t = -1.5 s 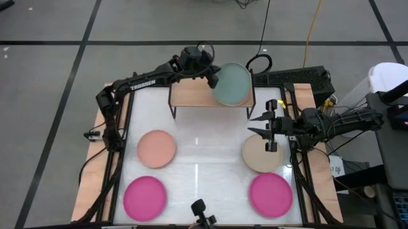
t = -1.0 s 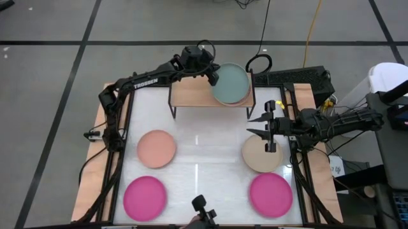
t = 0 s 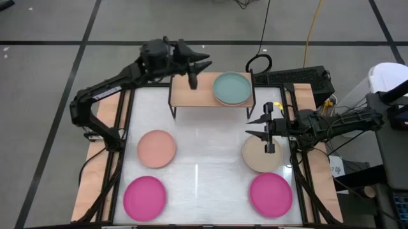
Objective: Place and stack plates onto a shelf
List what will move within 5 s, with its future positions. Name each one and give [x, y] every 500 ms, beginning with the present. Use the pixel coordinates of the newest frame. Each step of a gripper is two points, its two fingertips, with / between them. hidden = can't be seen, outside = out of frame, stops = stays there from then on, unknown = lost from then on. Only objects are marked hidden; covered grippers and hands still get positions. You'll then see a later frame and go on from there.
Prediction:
beige plate: [262, 153] [262, 153] [262, 153] [262, 153] [262, 153] [262, 153] [262, 153] [262, 153] [262, 153] [261, 147] [238, 149]
robot's left gripper: [210, 57]/[212, 63] [229, 84]/[232, 90] [234, 84]/[238, 88] [227, 88]/[231, 92] [225, 85]/[229, 90] [187, 86]/[192, 91] [167, 103]/[170, 107] [167, 104]/[170, 108] [167, 107]/[170, 112] [168, 111]/[171, 116] [169, 113]/[171, 118]
robot's right gripper: [246, 131]/[246, 124] [247, 129]/[247, 122] [246, 130]/[246, 124] [247, 129]/[247, 122] [247, 129]/[247, 123] [246, 130]/[246, 124] [239, 120]/[240, 114] [242, 150]/[242, 145] [245, 164]/[246, 159] [248, 161]/[249, 157] [241, 165]/[241, 165]

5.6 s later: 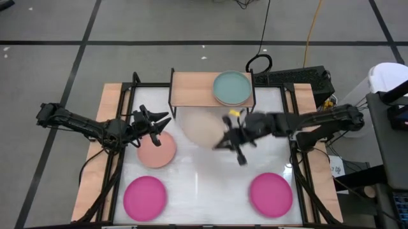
beige plate: [204, 130] [189, 84] [184, 92] [190, 88] [192, 84] stops
robot's left gripper: [169, 113]/[171, 118] [169, 112]/[171, 117] [169, 112]/[171, 117] [169, 112]/[171, 117] [168, 112]/[171, 117] [168, 112]/[171, 117] [168, 112]/[171, 117] [169, 113]/[171, 118] [171, 117]/[173, 122] [174, 127]/[175, 133] [177, 137]/[179, 142]
robot's right gripper: [213, 148]/[213, 148] [196, 104]/[196, 104] [191, 109]/[191, 109] [196, 107]/[196, 107] [196, 102]/[196, 102] [195, 101]/[195, 101] [194, 101]/[194, 100] [194, 108]/[193, 107] [203, 139]/[203, 138] [215, 160]/[215, 160] [232, 148]/[232, 147]

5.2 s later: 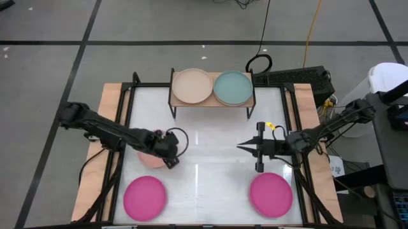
salmon pink plate: [156, 149] [156, 149] [154, 148] [157, 140] [148, 121] [163, 93] [185, 81] [193, 83] stops
robot's left gripper: [173, 147]/[175, 152] [171, 151]/[174, 155] [169, 152]/[172, 155] [170, 152]/[170, 152] [163, 136]/[163, 136] [167, 112]/[167, 112] [188, 101]/[188, 101] stops

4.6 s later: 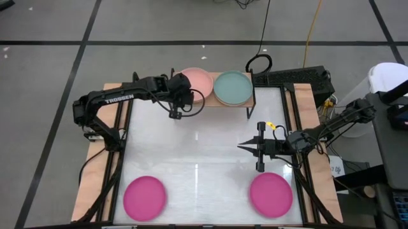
robot's left gripper: [188, 99]/[187, 101] [189, 100]/[189, 102] [188, 96]/[188, 102] [185, 89]/[185, 96] [185, 101]/[185, 108] [181, 123]/[181, 129] [181, 123]/[181, 129] [181, 126]/[181, 132] stops
robot's right gripper: [238, 145]/[238, 144] [238, 145]/[238, 144] [238, 145]/[238, 144] [238, 145]/[238, 144] [237, 146]/[237, 145] [237, 144]/[237, 143] [237, 158]/[237, 157] [253, 177]/[253, 176] [255, 177]/[255, 176] [257, 181]/[255, 175] [261, 178]/[259, 172]

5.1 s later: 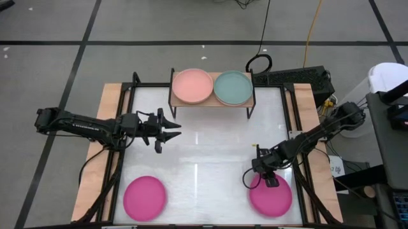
magenta plate: [270, 195] [270, 193] [255, 189] [242, 183] [231, 168] [219, 152] [210, 139] [208, 138] [206, 136] [203, 111] [199, 79]
robot's left gripper: [181, 127]/[181, 133] [182, 127]/[181, 133] [186, 128]/[186, 134] [184, 128]/[184, 134] [183, 126]/[182, 132] [175, 121]/[174, 128] [175, 122]/[175, 128] [175, 122]/[175, 129] [176, 125]/[175, 132] [176, 125]/[175, 132] [175, 121]/[175, 128]
robot's right gripper: [262, 178]/[260, 171] [261, 176]/[260, 172] [256, 173]/[256, 173] [241, 162]/[241, 162] [230, 145]/[230, 145] [222, 125]/[222, 125] [217, 117]/[217, 117] [216, 116]/[216, 116] [215, 114]/[215, 114] [213, 103]/[213, 103] [218, 64]/[218, 64]

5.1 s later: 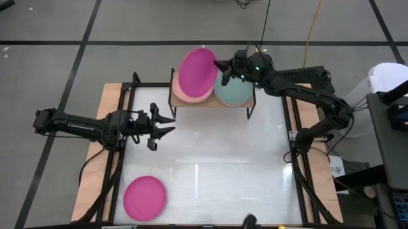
magenta plate: [198, 73] [196, 77] [194, 81] [193, 85] stops
robot's left gripper: [175, 121]/[175, 128] [176, 122]/[176, 128] [176, 122]/[176, 128] [176, 122]/[176, 129] [176, 122]/[176, 129] [177, 123]/[177, 129] [177, 125]/[177, 132] [172, 146]/[170, 153] [159, 166]/[157, 172] [158, 174]/[156, 180] [156, 176]/[154, 182]
robot's right gripper: [215, 62]/[215, 62] [207, 65]/[207, 65] [207, 68]/[207, 68] [205, 70]/[207, 68] [211, 70]/[213, 64] [230, 121]/[229, 114] [232, 135]/[232, 128] [232, 138]/[232, 130] stops

